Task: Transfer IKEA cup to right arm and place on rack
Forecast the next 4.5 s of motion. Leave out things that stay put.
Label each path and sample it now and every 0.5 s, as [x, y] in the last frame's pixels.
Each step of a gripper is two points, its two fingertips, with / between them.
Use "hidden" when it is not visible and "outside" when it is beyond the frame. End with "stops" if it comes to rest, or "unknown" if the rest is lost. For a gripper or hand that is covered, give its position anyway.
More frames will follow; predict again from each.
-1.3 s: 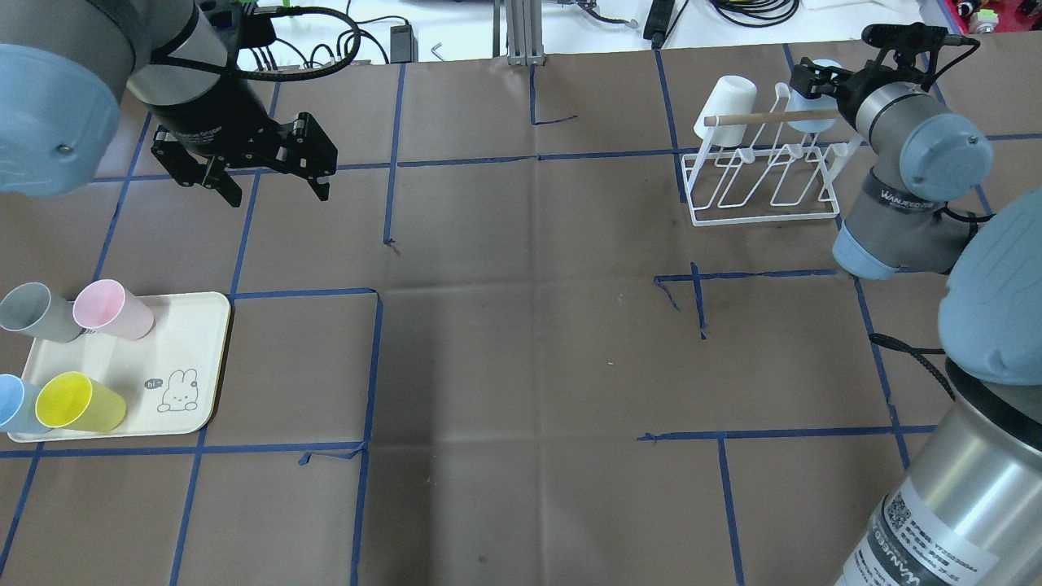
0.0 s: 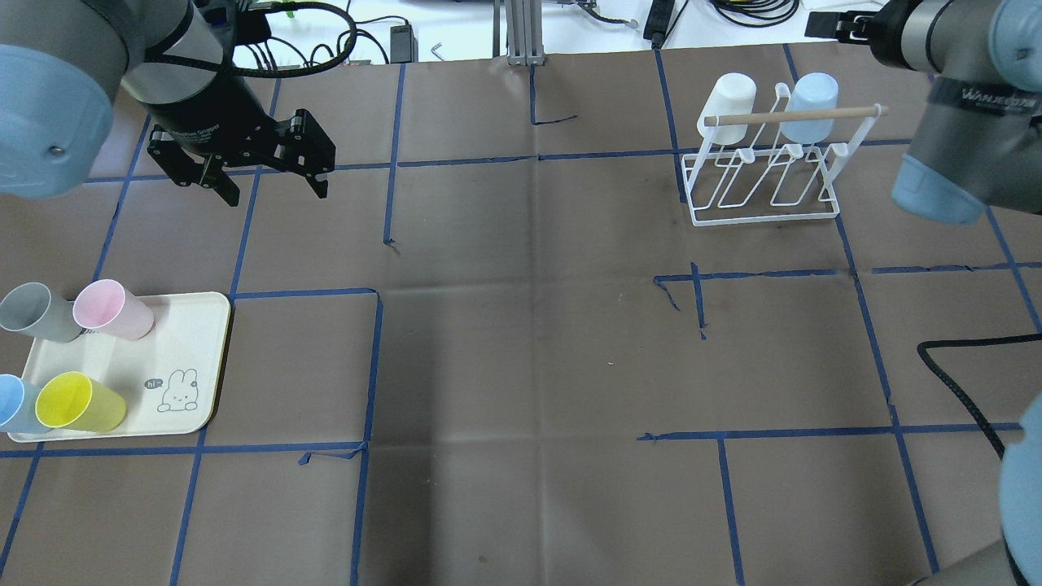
robot's right gripper: [815, 26]/[880, 32] [779, 61]/[845, 72] [777, 130]/[855, 139] [719, 159]/[803, 164] [693, 176]/[780, 177] [697, 201]/[784, 201] stops

